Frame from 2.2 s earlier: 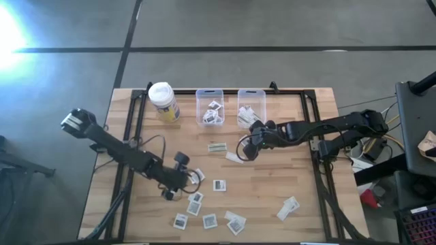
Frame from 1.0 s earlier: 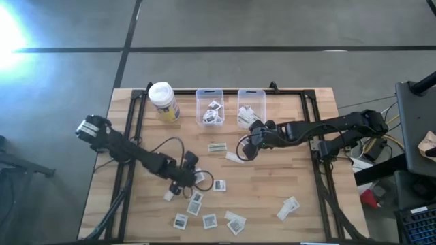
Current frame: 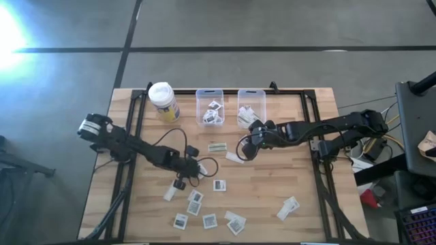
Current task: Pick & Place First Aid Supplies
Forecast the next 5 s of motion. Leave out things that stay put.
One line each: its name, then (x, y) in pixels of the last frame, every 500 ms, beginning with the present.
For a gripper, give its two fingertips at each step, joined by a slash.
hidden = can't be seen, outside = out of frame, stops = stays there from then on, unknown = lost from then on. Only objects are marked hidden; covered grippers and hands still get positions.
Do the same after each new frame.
square white wipe packet: (200, 171) (202, 163) (205, 146) (206, 116) (206, 113) (206, 115) (206, 117) stops
robot's left gripper: (196, 171)/(195, 172) (196, 171)/(196, 171) (202, 145)/(202, 145) (202, 116)/(202, 116) (204, 113)/(204, 113) (203, 115)/(203, 115) (203, 116)/(203, 117) (201, 113)/(204, 117) (200, 113)/(204, 118) (195, 136)/(197, 142) (190, 163)/(190, 170)
robot's right gripper: (246, 140)/(248, 139) (246, 140)/(248, 139) (245, 145)/(246, 144) (243, 155)/(244, 153) (243, 156)/(244, 154) (244, 157)/(245, 156) (243, 158)/(244, 156) (243, 158)/(245, 157) (244, 158)/(245, 157) (243, 160)/(245, 156) (244, 166)/(245, 160)

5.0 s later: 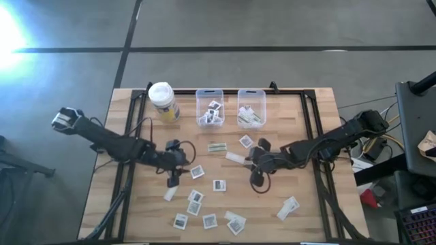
long white wrapped bandage: (235, 158) (235, 158) (235, 158) (235, 158) (235, 158) (235, 158) (236, 157) hidden hidden hidden (251, 108)
robot's left gripper: (190, 163)/(190, 170) (185, 171)/(185, 178) stops
robot's right gripper: (244, 166)/(245, 160) (243, 180)/(244, 174) (237, 170)/(238, 164) (239, 166)/(240, 161) (240, 164)/(241, 158) (242, 163)/(243, 158) (243, 160)/(244, 159) (243, 159)/(243, 159) (244, 155)/(244, 155) (249, 122)/(249, 122) (257, 102)/(257, 102)

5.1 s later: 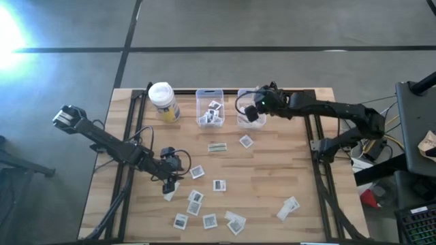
robot's left gripper: (183, 171)/(184, 178) (183, 171)/(184, 178) (183, 171)/(184, 178) (183, 171)/(184, 178) (182, 173)/(183, 180) (182, 173)/(182, 180) (193, 176)/(191, 184) (195, 174)/(195, 181) (195, 173)/(195, 180) (194, 174)/(194, 176) (194, 174)/(194, 174)
robot's right gripper: (256, 104)/(256, 104) (251, 117)/(251, 117) (251, 120)/(251, 120) (252, 120)/(254, 119) (253, 117)/(256, 115) (249, 126)/(251, 124) (248, 133)/(250, 131) stops

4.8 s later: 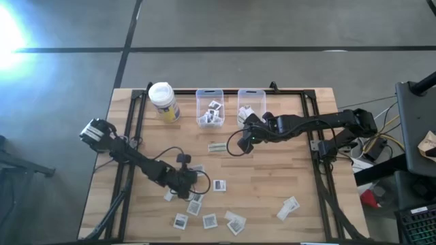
square white wipe packet: (198, 171) (199, 168) (199, 158) (199, 144) (200, 140) (200, 140) (200, 140) (200, 141) (201, 144) (197, 153) (195, 156)
robot's left gripper: (193, 174)/(193, 174) (196, 174)/(196, 174) (197, 165)/(197, 165) (200, 136)/(200, 136) (203, 123)/(203, 123) (200, 137)/(200, 140) (197, 141)/(198, 148) (198, 133)/(200, 138) (199, 139)/(201, 145) (193, 150)/(194, 156) (197, 159)/(197, 164)
robot's right gripper: (247, 133)/(249, 131) (246, 133)/(249, 131) (246, 135)/(248, 133) (245, 143)/(247, 141) (245, 151)/(246, 149) (246, 153)/(247, 151) stops

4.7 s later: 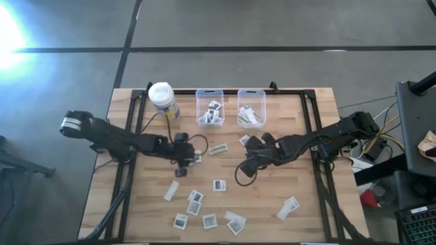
robot's left gripper: (194, 155)/(194, 160) (201, 159)/(201, 164) (201, 158)/(201, 163) (199, 157)/(199, 162) (196, 156)/(196, 157) (197, 155)/(197, 155) (197, 157)/(197, 157) (199, 162)/(199, 162) stops
robot's right gripper: (246, 155)/(247, 153) (246, 155)/(247, 153) (245, 155)/(247, 153) (245, 155)/(247, 153) (245, 155)/(246, 153) (244, 155)/(245, 153) (236, 161)/(237, 159) (226, 166)/(227, 163) (216, 168)/(217, 163) (207, 164)/(207, 158) (202, 163)/(202, 157)

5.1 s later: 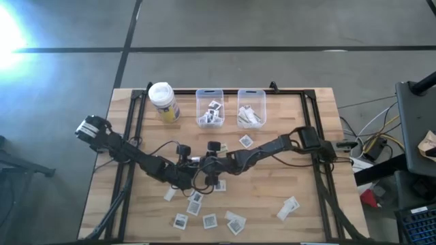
square white wipe packet: (196, 160) (196, 160) (198, 160) (198, 160) (198, 160) (198, 161) (198, 161) hidden hidden (204, 126) (208, 117)
robot's left gripper: (198, 163)/(198, 163) (200, 163)/(200, 163) (193, 162)/(193, 162) (194, 162)/(194, 169) (196, 160)/(197, 168) (196, 158)/(196, 165) (194, 160)/(194, 166) (196, 162)/(196, 163) (202, 147)/(202, 147) (207, 121)/(207, 122) (208, 111)/(208, 111)
robot's right gripper: (201, 164)/(201, 159) (201, 164)/(201, 161) (209, 164)/(209, 160) (222, 160)/(224, 153) (230, 157)/(231, 151) (230, 157)/(232, 152) (230, 161)/(231, 156) (230, 161)/(231, 157) (231, 169)/(232, 165) (234, 178)/(235, 175) (234, 179)/(235, 176)

